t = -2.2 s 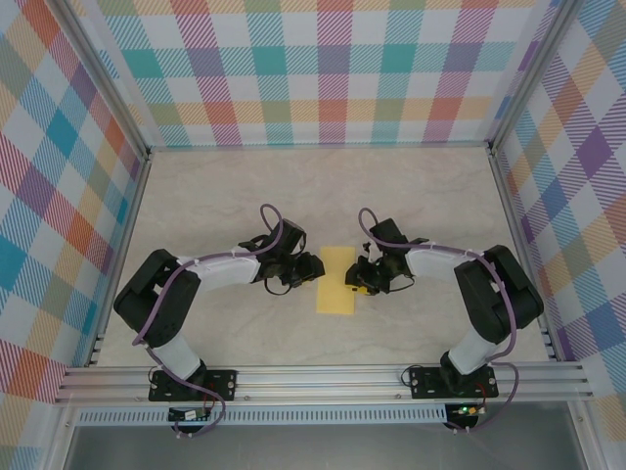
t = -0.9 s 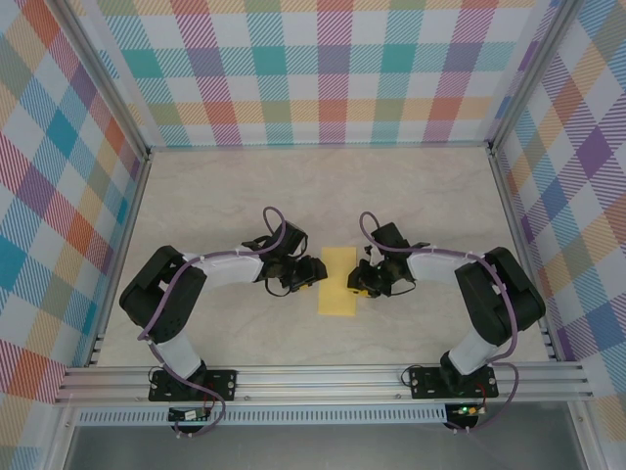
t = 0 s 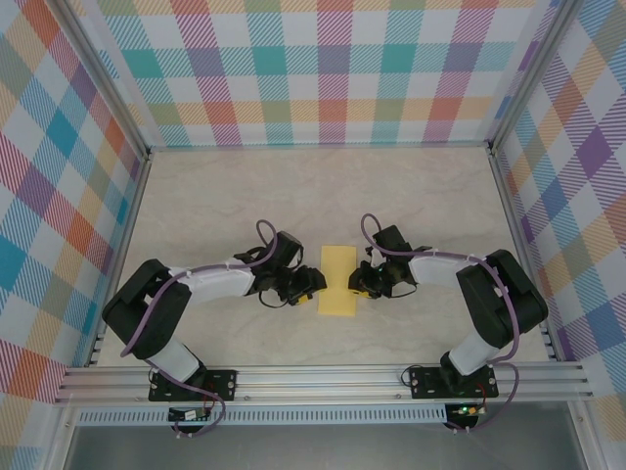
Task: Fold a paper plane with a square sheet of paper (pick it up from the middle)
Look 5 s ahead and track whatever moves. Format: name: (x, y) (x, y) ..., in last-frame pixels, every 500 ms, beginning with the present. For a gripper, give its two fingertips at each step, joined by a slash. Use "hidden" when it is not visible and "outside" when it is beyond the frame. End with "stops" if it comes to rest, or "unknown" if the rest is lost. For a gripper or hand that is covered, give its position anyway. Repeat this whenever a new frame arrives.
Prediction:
robot's left gripper: (312, 296)/(325, 289) (318, 304)/(329, 297) (317, 306)/(330, 298) (316, 306)/(328, 298) (320, 303)/(329, 297) (321, 299)/(329, 293) (322, 290)/(329, 284) (329, 284)/(332, 281) (328, 284)/(331, 281) stops
robot's right gripper: (349, 289)/(355, 292) (349, 289)/(355, 292) (349, 289)/(355, 292) (349, 289)/(355, 292) (349, 289)/(355, 292) (349, 289)/(355, 292) (350, 288)/(359, 292) (329, 308)/(347, 304) (313, 314)/(332, 303) (325, 307)/(335, 301) (332, 299)/(332, 299)

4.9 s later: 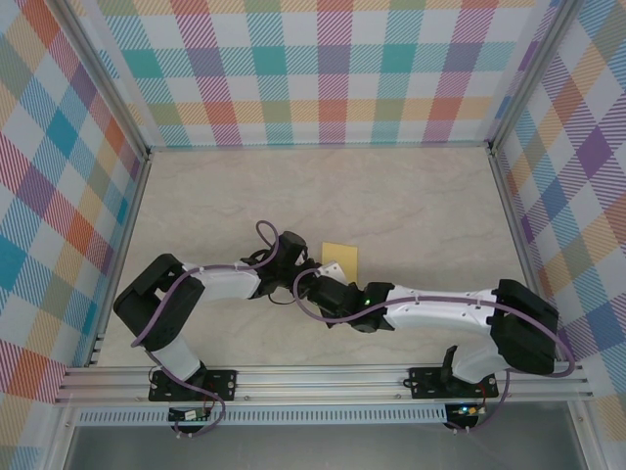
robot's left gripper: (326, 284)/(331, 280) (308, 284)/(319, 276) (321, 304)/(326, 302) (322, 303)/(327, 302) (306, 302)/(310, 301) stops
robot's right gripper: (331, 300)/(332, 300) (339, 296)/(339, 296) stops

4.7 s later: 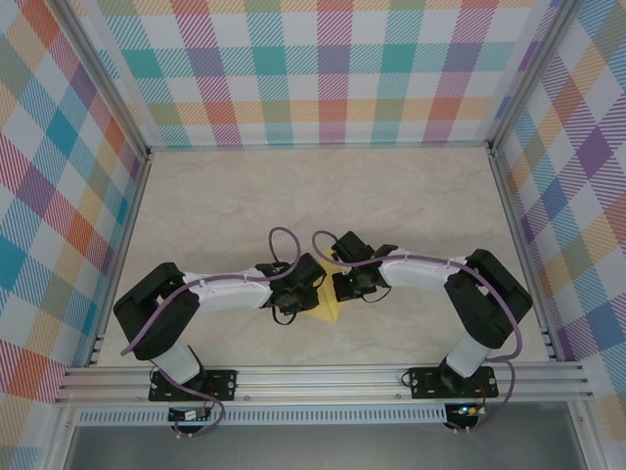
robot's left gripper: (305, 303)/(310, 302) (305, 303)/(310, 302) (305, 303)/(311, 301) (308, 294)/(312, 293) (320, 277)/(320, 277) (327, 281)/(327, 281) (326, 287)/(326, 287) stops
robot's right gripper: (341, 293)/(341, 293) (341, 293)/(341, 293) (341, 293)/(341, 293) (341, 294)/(341, 294) (341, 293)/(341, 293) (341, 294)/(341, 294) (340, 294)/(342, 293) (335, 282)/(347, 282) (323, 302)/(324, 302) (324, 307)/(325, 307) (326, 311)/(328, 311)

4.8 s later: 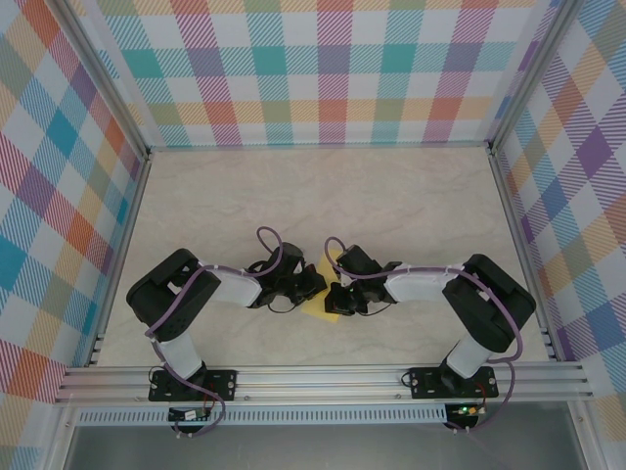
robot's left gripper: (326, 287)/(326, 287) (326, 287)/(326, 287) (326, 288)/(326, 288) (326, 288)/(326, 288) (326, 288)/(326, 288) (327, 288)/(327, 288) (326, 288)/(326, 288) (325, 286)/(325, 286) (324, 284)/(324, 284) (320, 276)/(320, 276) (318, 274)/(318, 274)
robot's right gripper: (326, 311)/(328, 311) (327, 311)/(328, 311) (329, 314)/(330, 314) (332, 320)/(334, 320) (337, 324)/(339, 324) (326, 309)/(328, 310) (328, 313)/(329, 313) (330, 313)/(330, 313) stops

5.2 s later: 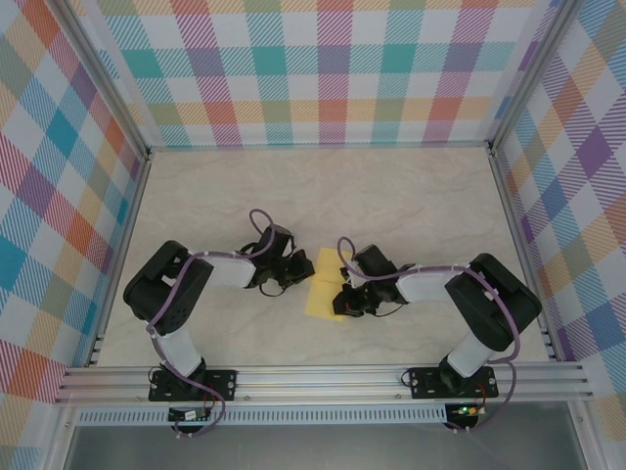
robot's left gripper: (313, 272)/(313, 272) (313, 267)/(313, 267) (318, 286)/(318, 286) (319, 286)/(319, 286) (319, 286)/(319, 286) (319, 285)/(319, 285) (319, 285)/(319, 285) (319, 285)/(319, 285) (319, 285)/(319, 284) (321, 279)/(324, 277) (323, 283)/(325, 282)

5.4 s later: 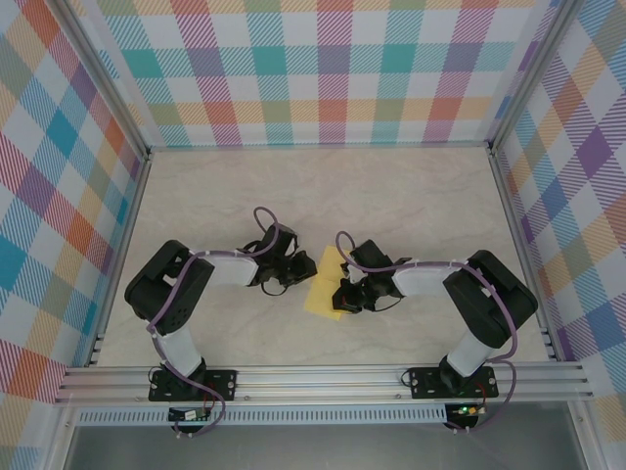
yellow paper sheet: (332, 283) (333, 285) (333, 288) (333, 288) (333, 288) (333, 288) (333, 288) (332, 287) (335, 286) (345, 283) (354, 280)
robot's left gripper: (313, 273)/(315, 272) (310, 264)/(313, 263) (325, 279)/(328, 278) (325, 289)/(328, 288) (325, 290)/(328, 290) (325, 290)/(327, 290) (324, 290)/(327, 289) (324, 288)/(327, 287) (319, 280)/(323, 278) (285, 261)/(292, 257) (247, 271)/(255, 266)
robot's right gripper: (334, 310)/(334, 310) (335, 312)/(336, 312) (337, 302)/(344, 302) (341, 296)/(352, 300) (341, 299)/(350, 303) (343, 300)/(350, 303) (342, 298)/(349, 302) (339, 296)/(346, 300) (338, 297)/(341, 298) (342, 273)/(344, 273) (368, 270)/(369, 270)

